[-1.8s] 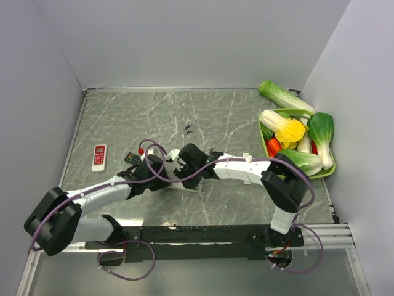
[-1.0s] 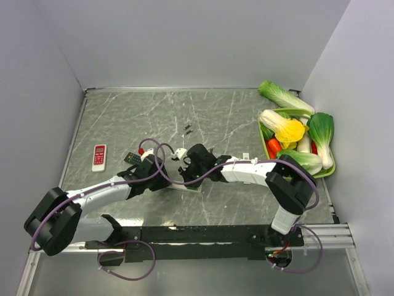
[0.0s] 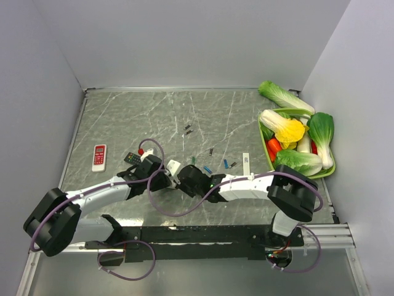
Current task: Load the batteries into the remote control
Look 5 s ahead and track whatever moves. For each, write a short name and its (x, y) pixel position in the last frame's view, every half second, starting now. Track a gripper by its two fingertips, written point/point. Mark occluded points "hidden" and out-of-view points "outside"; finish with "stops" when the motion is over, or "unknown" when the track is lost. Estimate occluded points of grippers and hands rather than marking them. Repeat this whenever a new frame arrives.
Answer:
white remote control: (183, 186) (183, 186) (183, 186) (183, 186) (184, 186) (187, 186) (190, 187) stops
robot's left gripper: (163, 185)/(170, 182) (163, 185)/(170, 183) (163, 186)/(169, 183) (163, 186)/(170, 183) (163, 186)/(169, 184) (162, 187)/(169, 185) (159, 189)/(169, 186) (159, 189)/(171, 186) (160, 185)/(177, 181) (164, 185)/(179, 183) (165, 184)/(180, 183)
robot's right gripper: (185, 186)/(185, 186) (186, 185)/(186, 185) (186, 185)/(187, 185) (188, 188)/(190, 186) (188, 190)/(193, 186) (191, 193)/(196, 187) (195, 197)/(201, 188) (194, 195)/(204, 182) (202, 189)/(220, 186) (200, 188)/(218, 188) (199, 189)/(215, 189)

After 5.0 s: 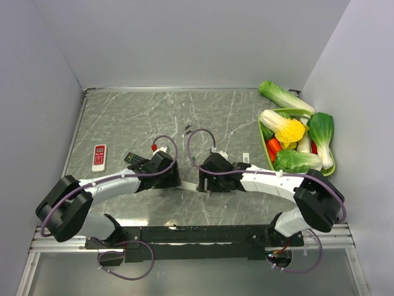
robot's left gripper: (165, 184)/(180, 183) (166, 185)/(180, 183) (166, 184)/(181, 183) (166, 184)/(181, 183) (166, 184)/(181, 183) (166, 184)/(181, 183) (166, 184)/(181, 183) (166, 184)/(181, 183) (166, 184)/(181, 183) (158, 182)/(176, 179) (148, 176)/(168, 171)
robot's right gripper: (199, 189)/(216, 190) (197, 188)/(213, 189) (196, 189)/(212, 190) (194, 190)/(210, 191) (197, 188)/(213, 190) (196, 187)/(211, 190) (198, 187)/(210, 189) (197, 188)/(209, 190) (194, 188)/(206, 188) (199, 185)/(219, 183) (192, 163)/(208, 160)

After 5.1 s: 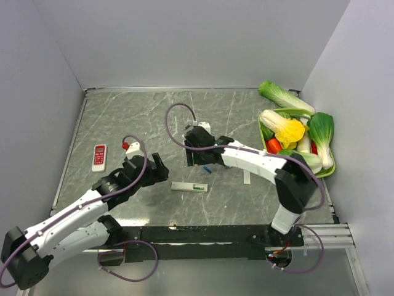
green battery: hidden (193, 161) (193, 161) (194, 161) (196, 161) (199, 161) (199, 163) (199, 164) (198, 168) (207, 185) (208, 188)
robot's left gripper: (147, 175)/(167, 170) (146, 174)/(166, 169) (147, 175)/(167, 170) (148, 176)/(168, 171) (156, 173)/(175, 170) (178, 164)/(191, 166) (191, 166)/(199, 169) (198, 166)/(201, 168) (197, 170)/(197, 170) (205, 190)/(205, 190) (208, 192)/(208, 192)
robot's right gripper: (191, 161)/(206, 159) (192, 159)/(203, 155) (192, 160)/(198, 158) (193, 159)/(196, 159) (199, 162)/(199, 162) (200, 157)/(200, 157) (199, 159)/(199, 159) (198, 160)/(198, 160) (197, 161)/(208, 160) (209, 176)/(219, 167) (208, 187)/(212, 183)

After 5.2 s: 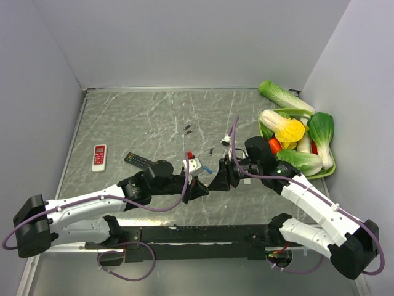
green battery: (208, 189) (209, 185) (205, 183) (200, 182) (198, 184) stops
robot's left gripper: (208, 191)/(208, 192) (202, 179)/(211, 194) (173, 173)/(192, 178) (164, 183)/(180, 182) (167, 186)/(179, 186) (170, 186)/(181, 185) stops
robot's right gripper: (208, 187)/(212, 184) (211, 182)/(211, 182) (211, 179)/(211, 179) (203, 179)/(203, 179) (201, 181)/(201, 181) (199, 182)/(199, 182) (197, 187)/(201, 185) (200, 185)/(202, 184) (200, 185)/(201, 184) (201, 187)/(204, 184) (202, 185)/(204, 183)

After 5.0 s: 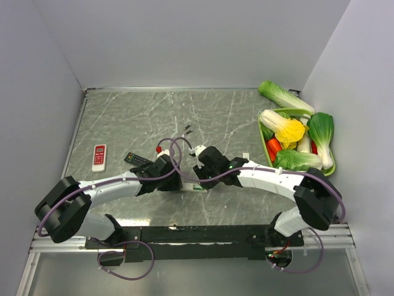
robot's right gripper: (202, 185)/(204, 182) (203, 186)/(204, 186) (206, 188)/(206, 187) (203, 188)/(203, 187) (203, 187)/(204, 186) (204, 188)/(205, 186) (203, 189)/(205, 184) (201, 187)/(206, 177) (211, 185)/(215, 183) (205, 183)/(207, 183) (206, 185)/(207, 185)

